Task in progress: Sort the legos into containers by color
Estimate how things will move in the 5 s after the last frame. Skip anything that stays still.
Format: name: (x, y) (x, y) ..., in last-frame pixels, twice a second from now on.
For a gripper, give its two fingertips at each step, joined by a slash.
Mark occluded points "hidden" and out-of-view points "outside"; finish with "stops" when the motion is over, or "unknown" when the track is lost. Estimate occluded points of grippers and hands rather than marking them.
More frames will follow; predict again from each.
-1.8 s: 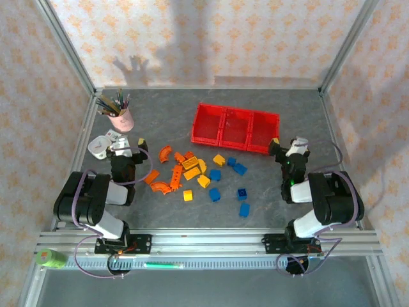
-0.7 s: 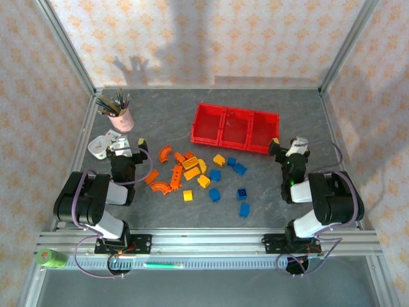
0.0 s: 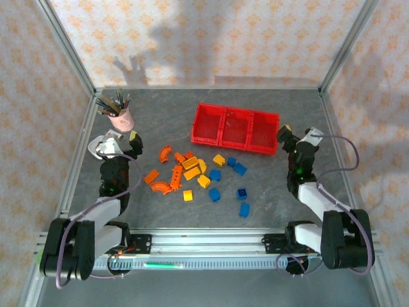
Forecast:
blue rectangular lego brick: (240, 169) (240, 169) (240, 169) (240, 169) hidden hidden hidden hidden hidden (210, 134) (210, 134)
robot's left gripper: (107, 138)/(130, 131) (116, 142)/(132, 131) (147, 152)/(162, 144) (170, 164)/(186, 158) (172, 166)/(189, 161) (172, 166)/(189, 160) (172, 165)/(189, 159) (168, 156)/(186, 150) (158, 150)/(176, 142) (161, 151)/(179, 144) (166, 151)/(184, 146)
robot's right gripper: (288, 127)/(307, 137) (273, 138)/(290, 150) (244, 153)/(264, 160) (229, 165)/(248, 166) (227, 169)/(242, 168) (231, 171)/(241, 170) (233, 171)/(239, 170) (222, 145)/(228, 144) (205, 126)/(210, 126) (203, 124)/(214, 123) (218, 138)/(232, 138)

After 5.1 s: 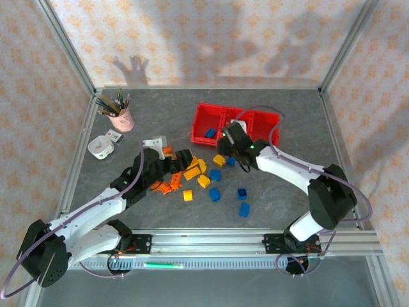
small blue lego brick: (231, 161) hidden hidden hidden hidden hidden hidden hidden (201, 130) stops
robot's left gripper: (171, 154)/(189, 150) (179, 164)/(197, 161) (182, 166)/(200, 163) (183, 164)/(202, 161) (183, 164)/(202, 161) (178, 158)/(197, 154) (165, 147)/(183, 140) (165, 145)/(183, 138) (165, 145)/(183, 139) (178, 164)/(196, 161) (180, 166)/(198, 162)
robot's right gripper: (221, 145)/(236, 146) (227, 156)/(242, 160) (226, 155)/(239, 159) (230, 157)/(239, 161) (233, 158)/(239, 160) (227, 139)/(232, 141) (202, 117)/(208, 118) (196, 117)/(208, 117) (208, 125)/(223, 125) (223, 156)/(239, 158) (219, 160)/(236, 163)

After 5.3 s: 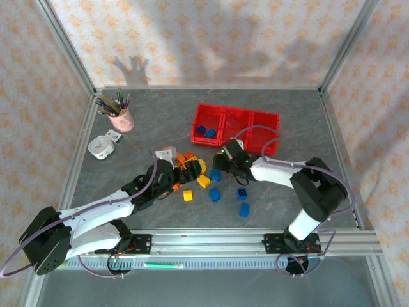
blue square lego brick: (215, 175) (215, 176) (220, 178) (220, 178) hidden hidden hidden (204, 119) stops
robot's left gripper: (180, 166)/(198, 161) (178, 164)/(196, 159) (177, 164)/(195, 159) (176, 163)/(194, 158) (175, 162)/(192, 157) (164, 153)/(182, 146) (162, 151)/(180, 144) (163, 148)/(181, 142) (175, 160)/(194, 157) (179, 173)/(197, 169) (180, 174)/(198, 169)
robot's right gripper: (216, 162)/(232, 164) (209, 169)/(225, 171) (215, 173)/(228, 174) (217, 174)/(226, 175) (217, 169)/(225, 170) (208, 130)/(216, 131) (203, 111)/(213, 111) (206, 115)/(221, 116) (226, 147)/(244, 149) (234, 181)/(253, 183) (231, 191)/(246, 193)

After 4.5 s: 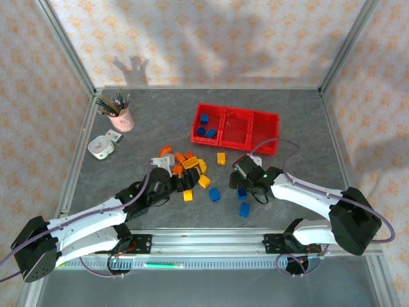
small blue lego brick: (242, 194) hidden hidden hidden hidden (214, 120) hidden hidden (213, 123) stops
robot's left gripper: (179, 173)/(197, 169) (180, 174)/(198, 169) (179, 173)/(196, 168) (176, 169)/(193, 164) (168, 152)/(186, 146) (171, 149)/(188, 143) (170, 147)/(187, 141) (173, 161)/(191, 157) (169, 173)/(187, 169) (166, 177)/(183, 172) (165, 178)/(183, 172)
robot's right gripper: (234, 181)/(253, 183) (231, 191)/(246, 193) (235, 191)/(242, 192) (227, 174)/(234, 174) (210, 128)/(217, 128) (210, 111)/(220, 112) (208, 124)/(222, 123) (212, 152)/(228, 150) (209, 182)/(226, 179) (206, 198)/(223, 194) (210, 195)/(219, 193)

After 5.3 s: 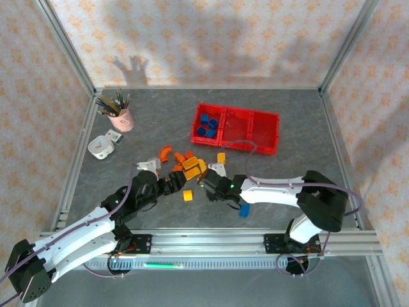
robot's left gripper: (165, 178)/(182, 172) (167, 163)/(187, 158) (162, 158)/(181, 151) (166, 158)/(185, 152) (176, 168)/(194, 165) (183, 179)/(200, 176) (182, 179)/(199, 175) (181, 177)/(198, 174) (174, 170)/(193, 166) (164, 160)/(184, 155) (164, 157)/(183, 152)
robot's right gripper: (210, 189)/(217, 188) (206, 141)/(213, 141) (200, 122)/(212, 122) (203, 126)/(217, 125) (227, 165)/(245, 166) (233, 195)/(252, 198) (235, 206)/(248, 209) (239, 207)/(247, 208) (223, 174)/(230, 175) (212, 132)/(218, 132) (204, 116)/(214, 117)

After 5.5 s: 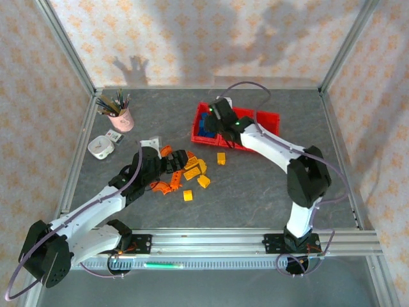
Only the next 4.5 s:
yellow lego brick: (221, 159) hidden hidden hidden hidden hidden (234, 130) stops
robot's left gripper: (165, 156)/(184, 152) (171, 164)/(189, 161) (175, 168)/(192, 164) (174, 170)/(192, 165) (175, 168)/(193, 163) (181, 160)/(200, 156) (183, 158)/(202, 154) (176, 158)/(195, 154) (163, 167)/(181, 162) (157, 170)/(176, 164)
robot's right gripper: (208, 122)/(222, 122) (212, 153)/(227, 153) (213, 159)/(227, 160) (214, 157)/(223, 157) (215, 147)/(221, 148) (227, 123)/(233, 125) (230, 123)/(241, 126) (217, 140)/(231, 141) (201, 168)/(217, 165) (193, 184)/(206, 179)

